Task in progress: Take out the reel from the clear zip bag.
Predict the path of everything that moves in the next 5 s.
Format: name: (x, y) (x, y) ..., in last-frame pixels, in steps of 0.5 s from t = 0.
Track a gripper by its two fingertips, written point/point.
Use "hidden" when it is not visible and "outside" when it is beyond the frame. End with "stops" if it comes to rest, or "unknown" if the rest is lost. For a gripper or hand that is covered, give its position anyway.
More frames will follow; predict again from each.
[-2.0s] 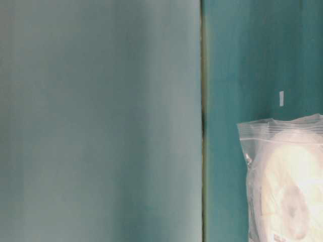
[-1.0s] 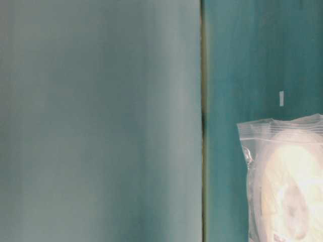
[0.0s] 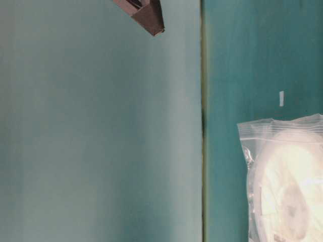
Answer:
white component reel: (294, 208) (294, 208) (294, 208) (295, 205) (296, 204) (297, 202) (297, 201) (297, 202) (298, 203) (299, 205) (301, 208)
black robot gripper: (157, 34)/(163, 31) (157, 34)/(163, 31) (165, 30)/(170, 26) (232, 27)/(236, 24) (263, 76)/(267, 72) (268, 111)/(273, 104) (263, 136)/(274, 116) (267, 149)/(279, 124) (274, 158)/(285, 131) (280, 166)/(290, 137) (284, 154)/(291, 140)

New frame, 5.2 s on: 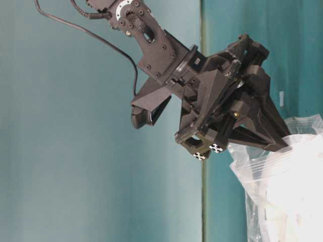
white component reel: (302, 210) (299, 192) (292, 153) (292, 109) (292, 76) (290, 32) (290, 27) stops
black robot gripper: (286, 149)/(291, 142) (287, 129)/(291, 122) (282, 88)/(285, 82) (283, 46)/(286, 40) (281, 14)/(284, 8) outside outside outside outside outside outside

